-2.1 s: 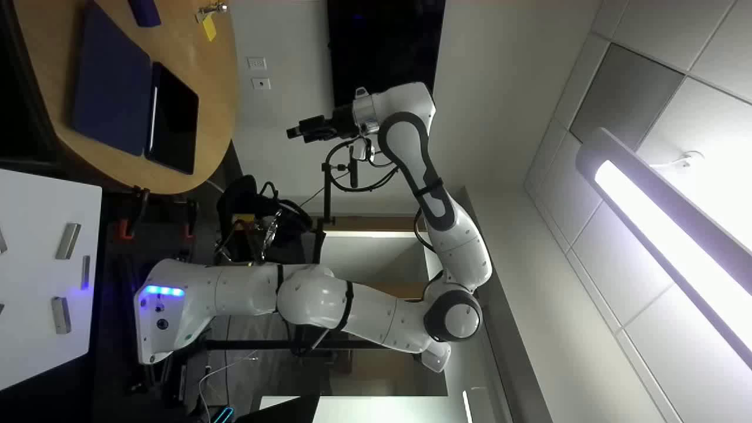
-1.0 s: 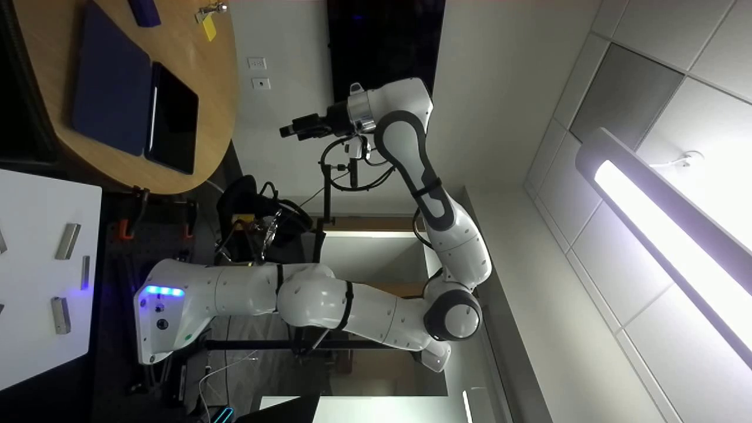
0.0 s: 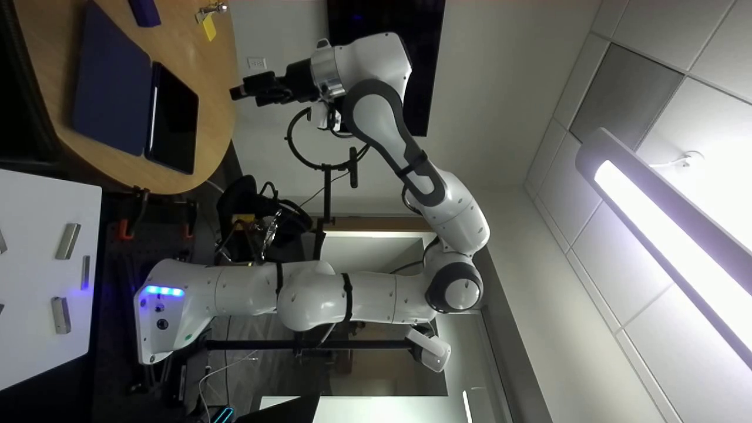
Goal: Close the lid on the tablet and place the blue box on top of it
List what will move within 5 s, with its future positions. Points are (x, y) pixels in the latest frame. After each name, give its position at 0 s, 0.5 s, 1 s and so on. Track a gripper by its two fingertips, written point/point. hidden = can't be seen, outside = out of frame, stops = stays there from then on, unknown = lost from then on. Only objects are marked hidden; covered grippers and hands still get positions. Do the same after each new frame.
gripper: (256, 100)/(233, 94) (227, 80)/(195, 63) (190, 74)/(146, 47) (156, 70)/(105, 42) (161, 65)/(114, 44) (157, 61)/(110, 41) (150, 56)/(102, 35) (139, 44)/(89, 18) (129, 41)/(75, 11) (123, 43)/(67, 11) (117, 45)/(61, 13)

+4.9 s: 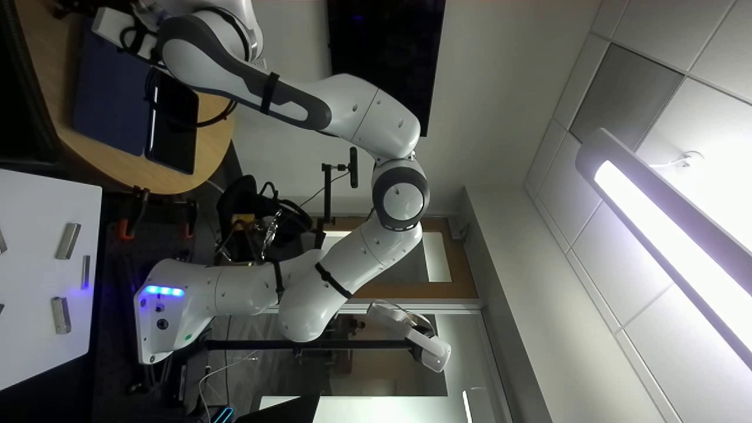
tablet with dark blue cover: (132, 94) (132, 94) (132, 94) (139, 95) (140, 96) (147, 96) (154, 95) stops
gripper: (117, 46)/(60, 14) (124, 44)/(70, 11) (117, 42)/(75, 17) (100, 38)/(88, 31) (104, 31)/(100, 29) (124, 26)/(120, 23) (142, 24)/(139, 21) (158, 25)/(156, 22) (160, 39)/(159, 36) (170, 51)/(169, 48) (177, 53)/(177, 50)

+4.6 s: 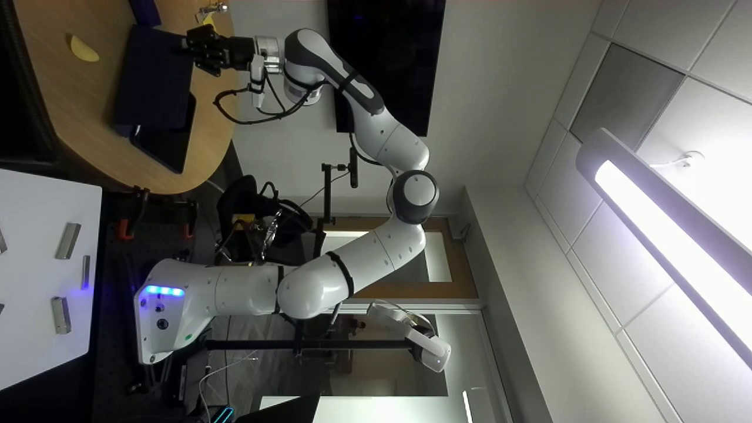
tablet with dark blue cover: (155, 95) (160, 98) (166, 102) (172, 108) (175, 112) (176, 115) (176, 117) (176, 119) (174, 119) stops
gripper: (172, 52)/(171, 49) (178, 54)/(178, 51) (185, 64)/(185, 62) (195, 76)/(195, 74) (206, 89)/(207, 87) (208, 91)/(210, 90) (207, 98)/(208, 96) (209, 104)/(210, 103) (204, 109)/(210, 100) (208, 119)/(217, 100) (241, 115)/(237, 96)

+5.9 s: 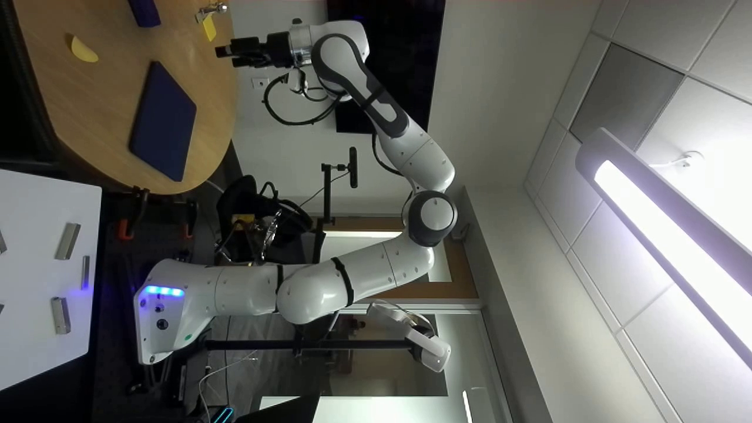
gripper: (233, 61)/(218, 53) (228, 45)/(211, 37) (214, 35)/(197, 33) (198, 17)/(179, 16) (183, 0)/outside outside outside outside outside (150, 1)/(133, 1) (148, 2)/(136, 2)

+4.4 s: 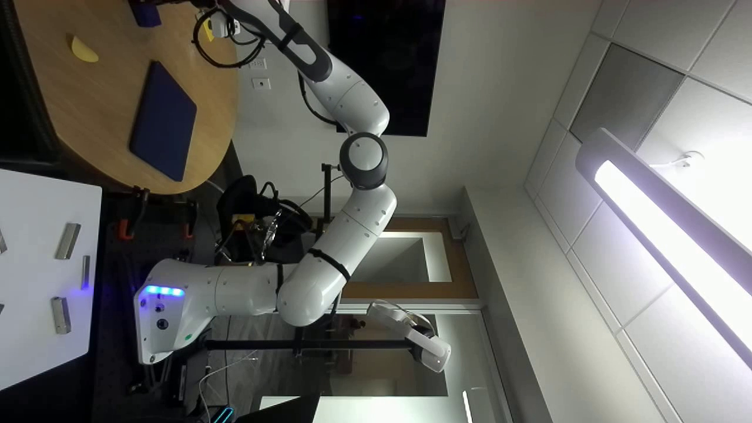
small blue box: (142, 5) (144, 4) (166, 1) (214, 15) (209, 34) (201, 48) (197, 63) (195, 86) (191, 105) (183, 112) (170, 109)
gripper: (152, 0)/(133, 0) (148, 3)/(135, 3) (169, 2)/outside (219, 25)/(209, 19) (216, 46)/(205, 36) (203, 64)/(190, 50) (201, 73)/(187, 57) (199, 100)/(185, 85) (195, 117)/(182, 103) (189, 126)/(176, 114) (176, 122)/(163, 111)

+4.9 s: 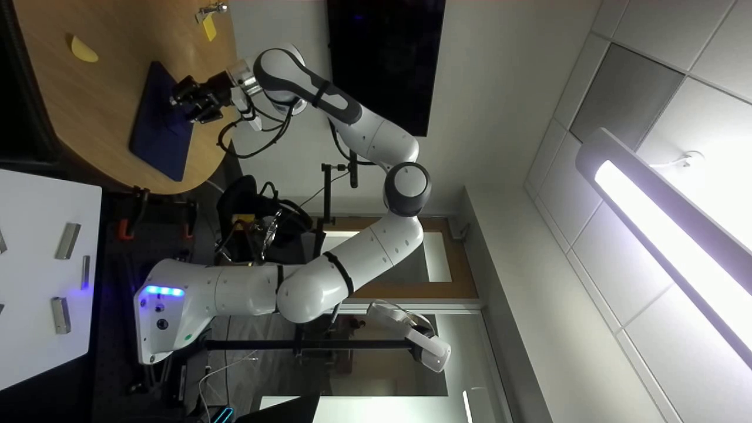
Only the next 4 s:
gripper: (178, 122)/(165, 110) (176, 122)/(162, 110) (184, 114)/(160, 97) (210, 82)/(186, 68) (233, 54)/(210, 37) (247, 61)/(227, 44) (262, 90)/(245, 75) stops

